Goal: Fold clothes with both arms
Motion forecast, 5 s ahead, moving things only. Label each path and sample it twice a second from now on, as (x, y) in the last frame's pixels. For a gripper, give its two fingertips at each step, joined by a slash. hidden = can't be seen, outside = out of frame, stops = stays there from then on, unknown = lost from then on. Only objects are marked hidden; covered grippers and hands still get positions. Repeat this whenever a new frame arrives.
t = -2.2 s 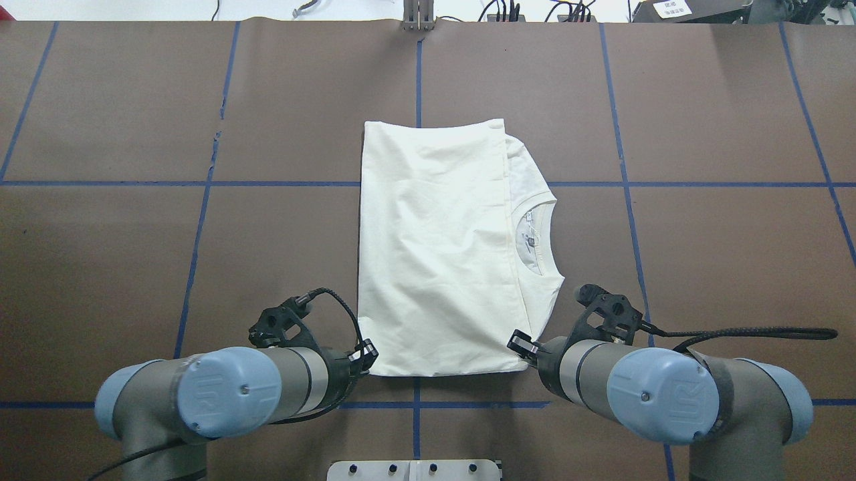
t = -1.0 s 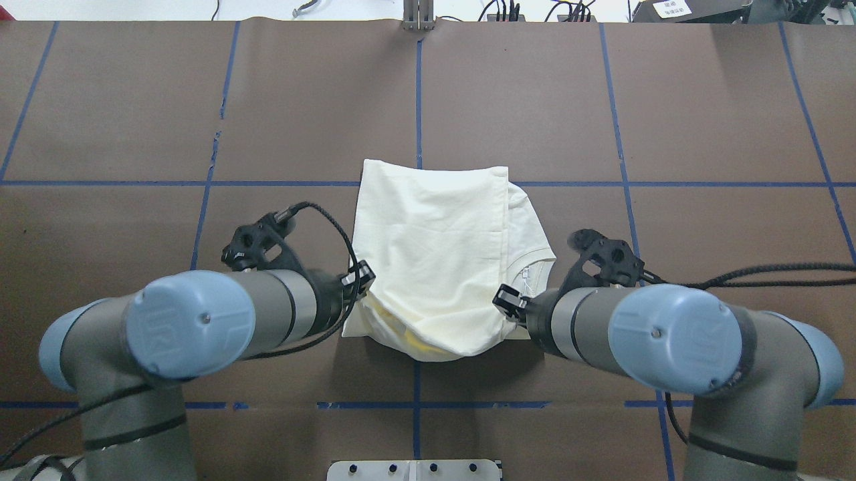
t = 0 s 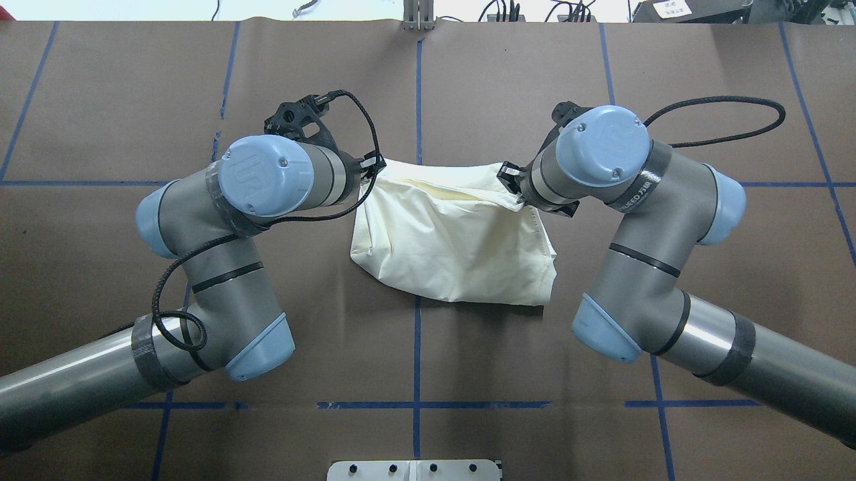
robot's left gripper: (364, 178)/(365, 178) (364, 157)/(366, 156) (334, 159)/(349, 152) (347, 191)/(347, 191) (377, 222)/(377, 222) (382, 265)/(382, 265) (365, 294)/(365, 294) (375, 271)/(375, 271) (426, 261)/(426, 261) (411, 277)/(412, 277) (381, 280)/(381, 280)
robot's right gripper: (523, 200)/(524, 200) (517, 190)/(518, 191) (520, 188)/(521, 189) (518, 188)/(519, 188) (515, 186)/(516, 186) (513, 184)/(515, 185) (516, 182)/(517, 183) stops

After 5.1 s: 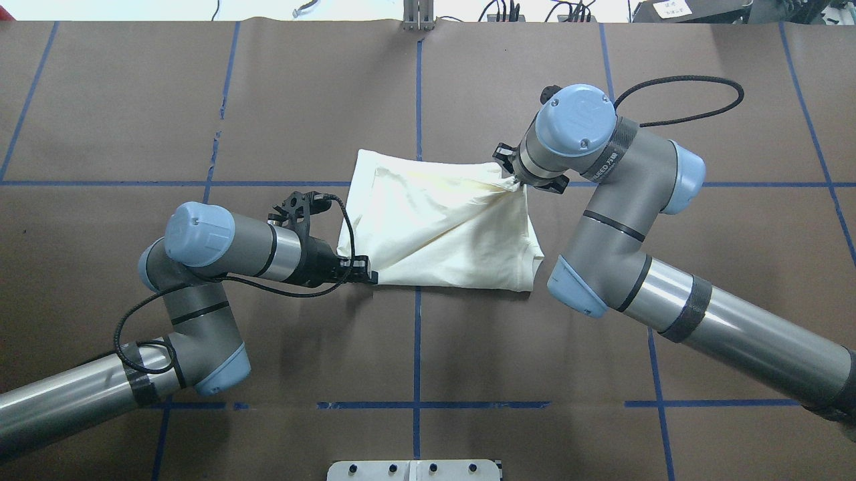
robot's left gripper: (379, 279)/(379, 279) (368, 270)/(368, 270) (358, 226)/(359, 226) (360, 192)/(371, 187) (365, 185)/(380, 178) (373, 184)/(386, 178) (379, 188)/(389, 184) (392, 183)/(392, 183) (383, 159)/(384, 158) (369, 158)/(370, 158) (349, 163)/(358, 157)
robot's right gripper: (519, 179)/(520, 180) (518, 178)/(519, 178) (517, 178)/(518, 178) (513, 173)/(526, 179) (500, 157)/(541, 179) (501, 147)/(543, 170) stops

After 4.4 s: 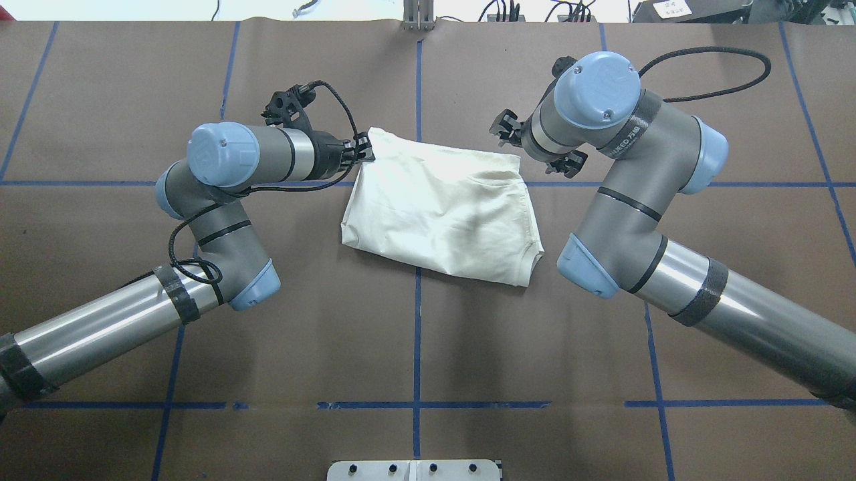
robot's left gripper: (373, 157)/(373, 156) (361, 161)/(362, 160) (347, 153)/(355, 148) (381, 197)/(381, 196) (352, 221)/(352, 221) (340, 222)/(341, 222) (324, 186)/(325, 186) (196, 164)/(197, 164) outside outside outside
robot's right gripper: (504, 143)/(547, 167) (504, 143)/(547, 167) (507, 141)/(551, 167) (518, 146)/(562, 172) (519, 148)/(562, 174) (518, 151)/(561, 176) (520, 147)/(563, 172) (609, 114)/(657, 135) (791, 99)/(845, 104) outside outside

